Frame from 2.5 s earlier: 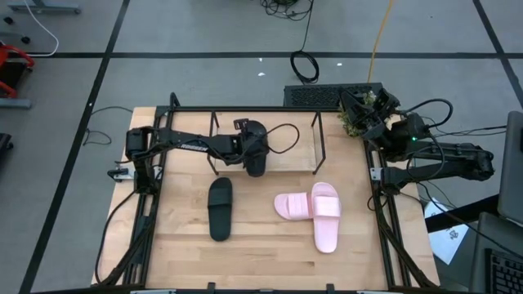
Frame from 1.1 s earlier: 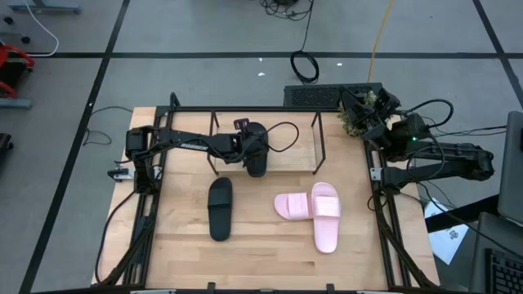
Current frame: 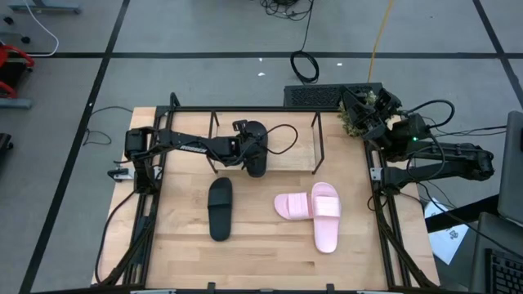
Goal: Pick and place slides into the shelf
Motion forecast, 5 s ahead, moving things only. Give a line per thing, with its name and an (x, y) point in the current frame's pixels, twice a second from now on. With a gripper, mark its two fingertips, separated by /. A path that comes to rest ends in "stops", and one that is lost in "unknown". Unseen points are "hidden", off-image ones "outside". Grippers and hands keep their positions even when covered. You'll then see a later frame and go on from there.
robot's left gripper: (252, 136)/(253, 138) (252, 134)/(253, 140) (252, 134)/(253, 141) (250, 131)/(252, 138) (236, 154)/(237, 163) (224, 204)/(224, 213) (221, 207)/(222, 215) (222, 204)/(224, 211) (221, 200)/(223, 208) (220, 199)/(223, 206) (220, 197)/(223, 203)
robot's right gripper: (345, 92)/(341, 87) (345, 92)/(341, 87) (344, 93)/(341, 87) (342, 93)/(339, 87) (343, 95)/(339, 89) (338, 100)/(334, 94) (338, 106)/(333, 100) (338, 109)/(332, 102) (337, 112)/(331, 105) (333, 114)/(328, 107) (332, 114)/(327, 107)

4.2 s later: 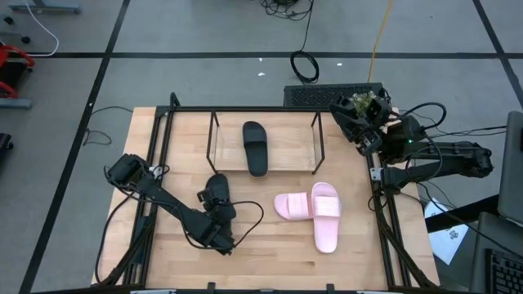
black slide sandal: (219, 206) (219, 205) (220, 205) (224, 208) (231, 213) (237, 196) (240, 156) (236, 153) (232, 150) (229, 147) (228, 146)
robot's left gripper: (221, 201)/(224, 208) (221, 197)/(224, 204) (220, 194)/(223, 201) (224, 198)/(224, 198) (230, 207)/(230, 207) (236, 185)/(236, 185) (237, 139)/(237, 139) (229, 140)/(229, 140) (228, 138)/(228, 138) (230, 136)/(230, 136) (231, 132)/(231, 132)

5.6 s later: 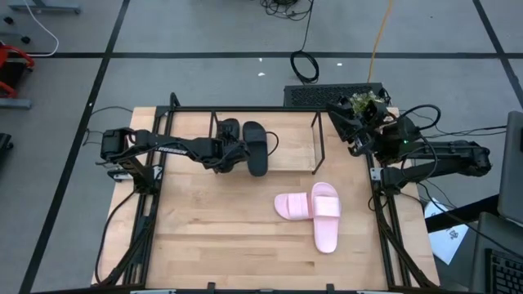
robot's left gripper: (231, 136)/(231, 136) (232, 136)/(232, 136) (232, 136)/(232, 137) (232, 134)/(232, 137) (232, 135)/(232, 138) (234, 138)/(234, 142) (233, 136)/(234, 139) (238, 139)/(240, 144) (255, 148)/(257, 153) (261, 138)/(262, 141) (263, 136)/(265, 140)
robot's right gripper: (330, 112)/(326, 105) (330, 112)/(326, 104) (330, 112)/(326, 104) (330, 112)/(326, 104) (330, 112)/(326, 104) (330, 112)/(326, 104) (331, 112)/(327, 104) (321, 154)/(315, 143) (337, 164)/(331, 151) stops

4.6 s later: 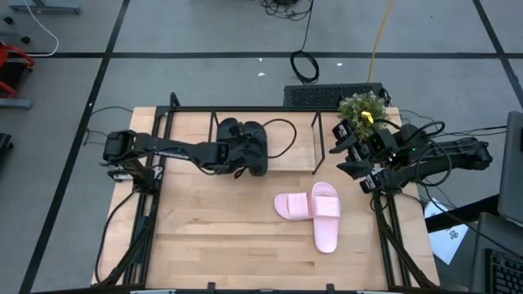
robot's left gripper: (260, 137)/(262, 140) (262, 135)/(265, 139) (260, 129)/(265, 138) (256, 135)/(259, 147) (255, 138)/(256, 149) (254, 136)/(255, 146) (251, 135)/(252, 145) (251, 139)/(252, 142) stops

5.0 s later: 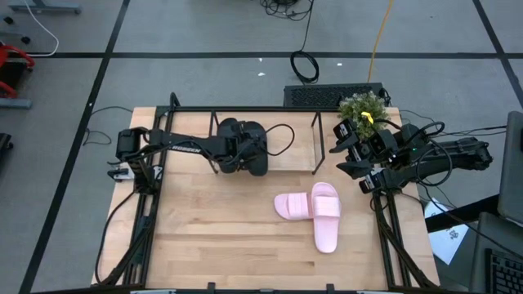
robot's left gripper: (250, 136)/(251, 141) (250, 138)/(251, 138) (252, 136)/(252, 137) (249, 137)/(249, 137) (249, 138)/(249, 138) (248, 138)/(248, 139) (247, 136)/(248, 139) (247, 136)/(248, 140) (249, 137)/(250, 141) (239, 158)/(240, 163) (245, 181)/(247, 186)
robot's right gripper: (338, 164)/(332, 151) (337, 162)/(331, 149) (337, 162)/(331, 149) (337, 162)/(331, 149) (337, 162)/(331, 149) (337, 162)/(331, 149) (337, 162)/(331, 149) (337, 162)/(331, 149) (337, 162)/(331, 149) (320, 171)/(315, 160) (323, 199)/(318, 191)

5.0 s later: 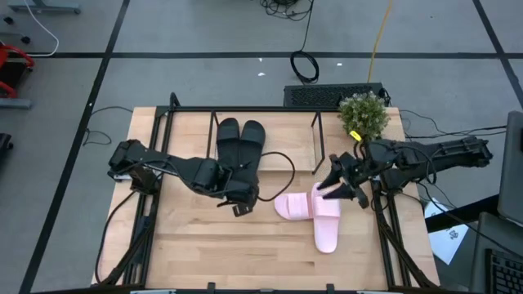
robot's left gripper: (245, 181)/(247, 186) (254, 185)/(255, 190) (254, 181)/(256, 186) (254, 180)/(256, 185) (253, 184)/(255, 189) (250, 189)/(251, 194) (246, 193)/(248, 198) (244, 199)/(245, 205) (244, 199)/(245, 204) (245, 199)/(245, 204) (241, 189)/(242, 194)
robot's right gripper: (323, 199)/(318, 191) (344, 229)/(339, 221) (351, 244)/(348, 238) (348, 251)/(346, 245) (331, 253)/(329, 250) (350, 224)/(350, 224) (364, 183)/(364, 182) (402, 157)/(402, 156) (493, 201)/(493, 200) (514, 171)/(514, 170) (403, 105)/(403, 104)

